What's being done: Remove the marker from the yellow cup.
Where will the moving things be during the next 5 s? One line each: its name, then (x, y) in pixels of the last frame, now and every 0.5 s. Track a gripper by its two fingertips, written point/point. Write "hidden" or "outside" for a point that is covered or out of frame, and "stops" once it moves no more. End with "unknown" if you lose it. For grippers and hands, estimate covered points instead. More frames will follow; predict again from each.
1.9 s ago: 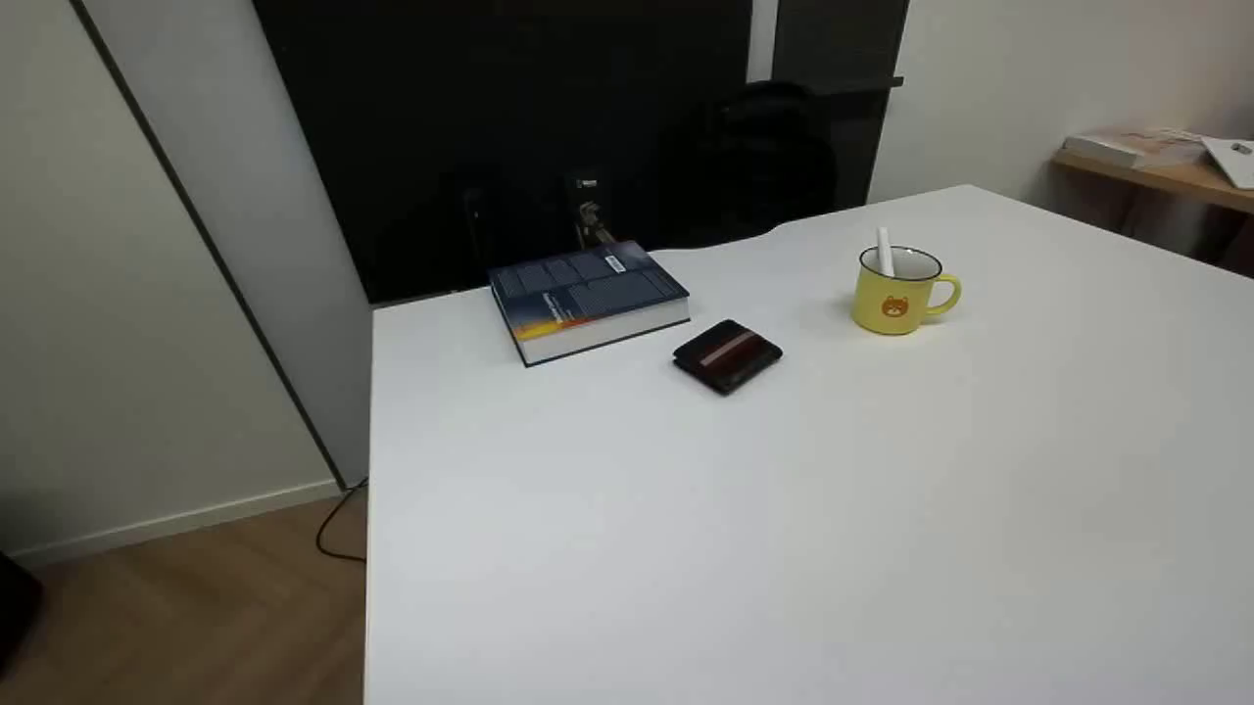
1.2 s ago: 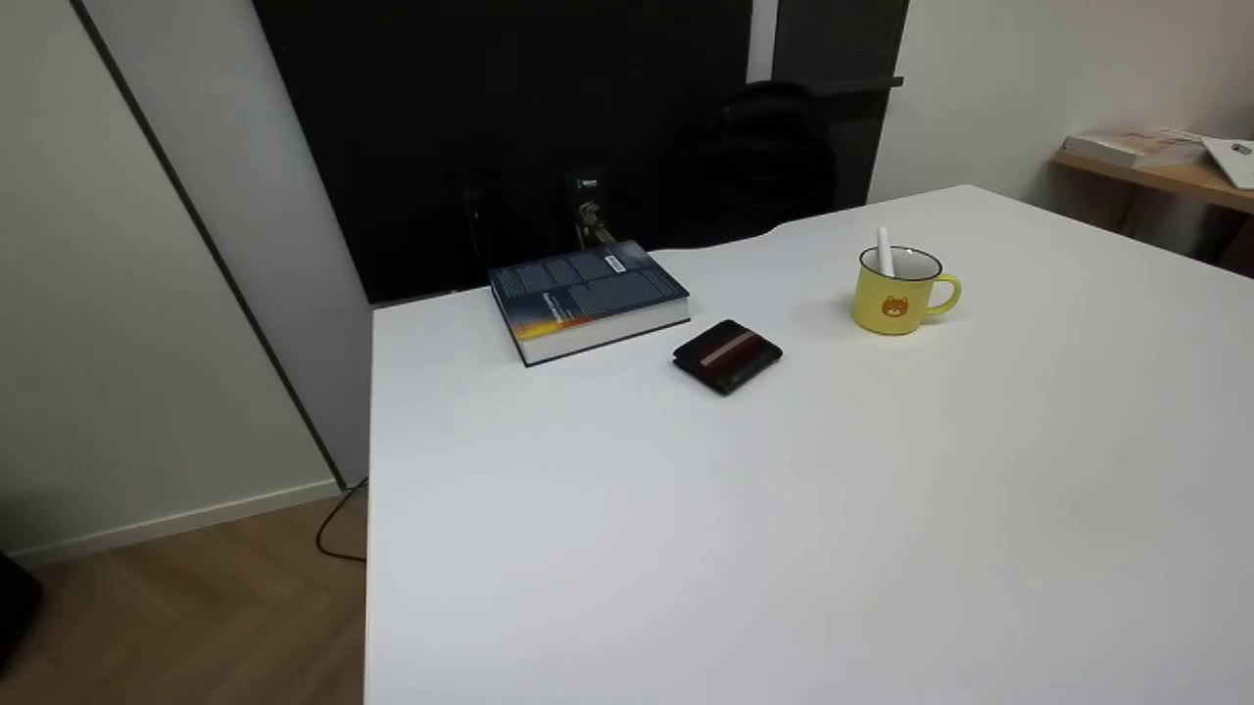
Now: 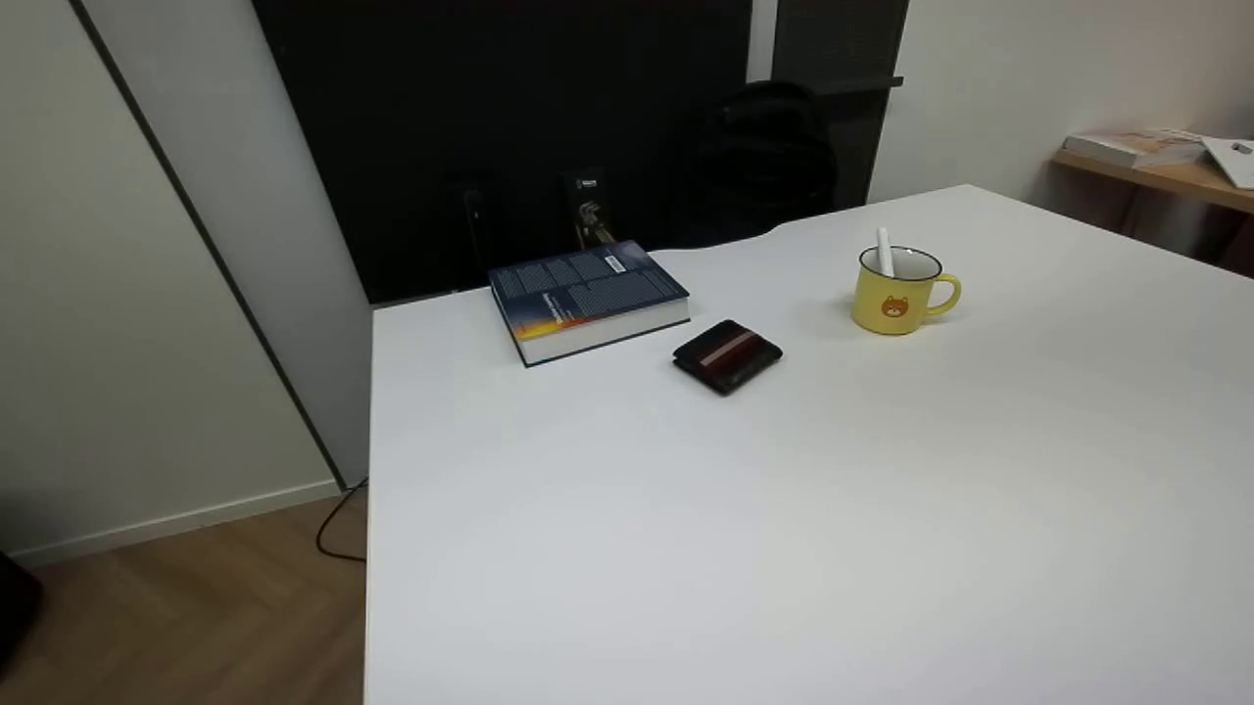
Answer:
gripper: outside outside outside outside outside outside outside (1194, 17)/(1088, 7) (1101, 83)/(1009, 75) (1036, 141)/(955, 135) (996, 186)/(920, 181)

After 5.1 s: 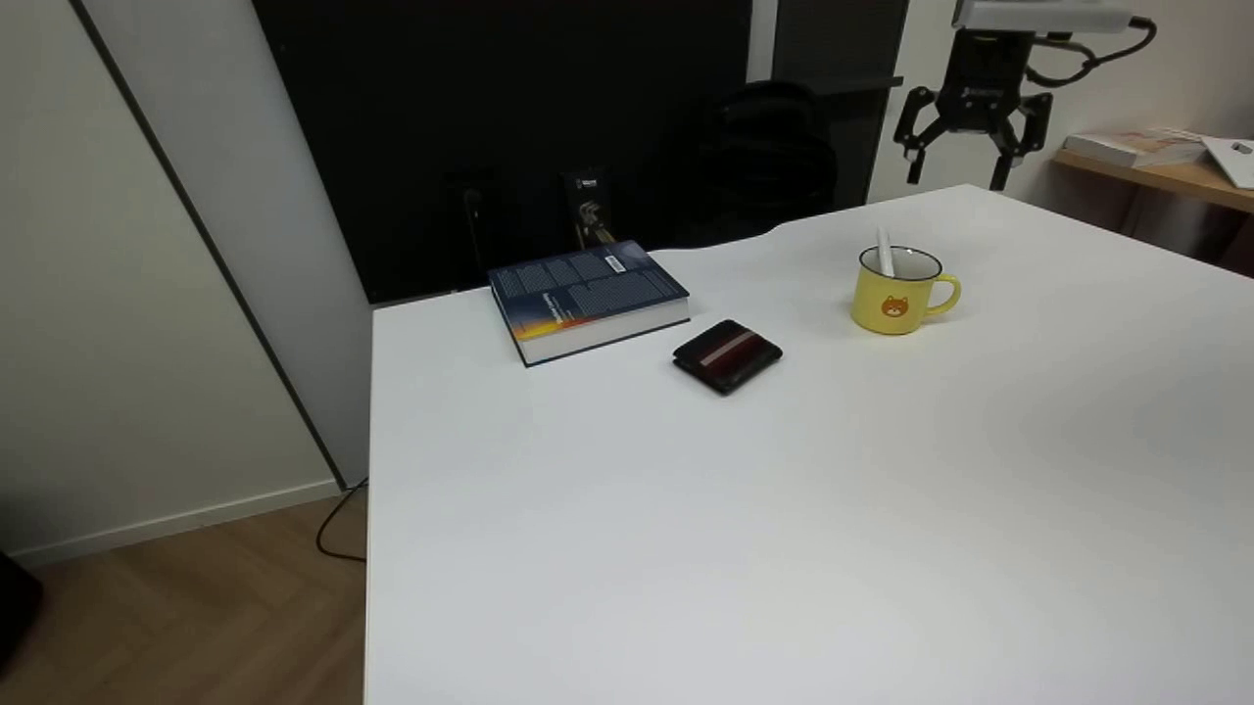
white marker with blue cap: (888, 272) (888, 272) (888, 272) (888, 272) (888, 272) (888, 272) (888, 272) (891, 275) (898, 276) (900, 256) (934, 228)
gripper: (993, 191)/(916, 186) (981, 199)/(905, 194) (1011, 214)/(930, 215) (1007, 225)/(928, 229) (981, 235)/(908, 240) (943, 231)/(877, 233) (936, 238)/(872, 241) (914, 246)/(883, 249) (901, 250)/(889, 251) (894, 224)/(881, 226) (921, 198)/(907, 201)

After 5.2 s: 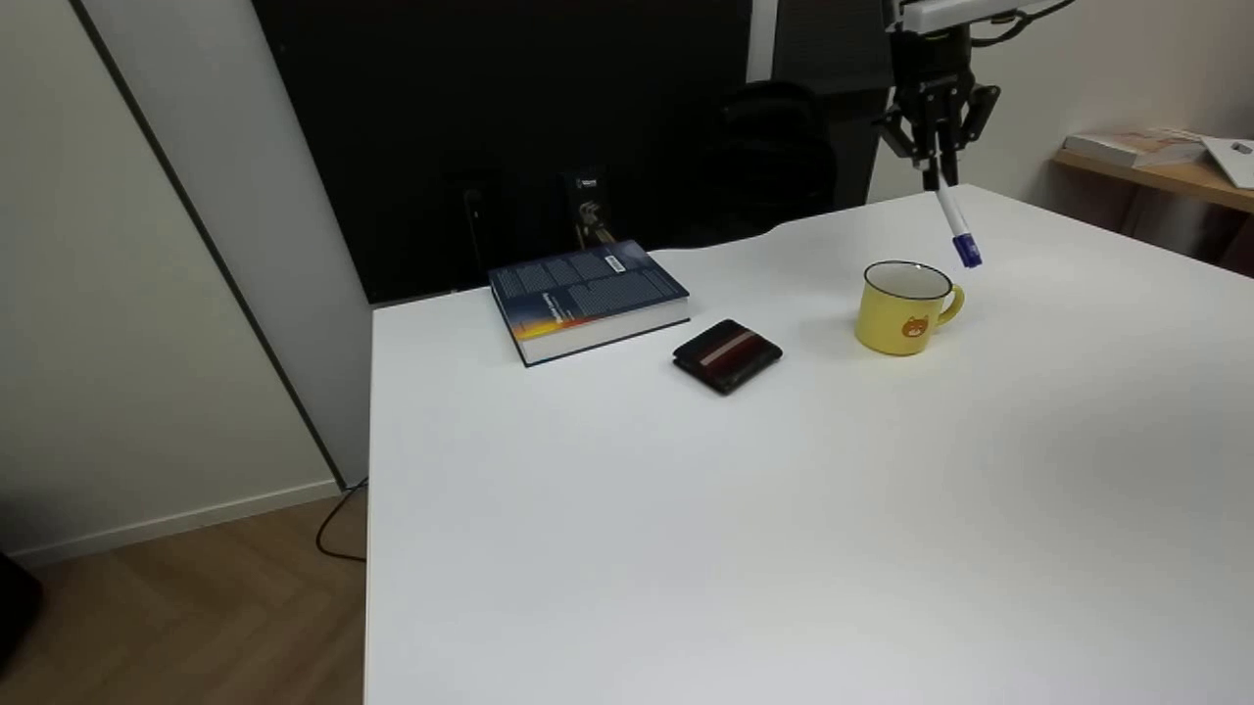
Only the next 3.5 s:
white marker with blue cap: (954, 217) (1047, 194) (1112, 194) (1143, 210) (1142, 240) (1135, 271) (1140, 285) (1144, 296)
gripper: (948, 187)/(934, 191) (1040, 163)/(1024, 168) (1111, 163)/(1094, 168) (1144, 178)/(1126, 183) (1141, 212)/(1124, 216) (1137, 237)/(1121, 240) (1155, 228)/(1099, 237) (1122, 187)/(1045, 200)

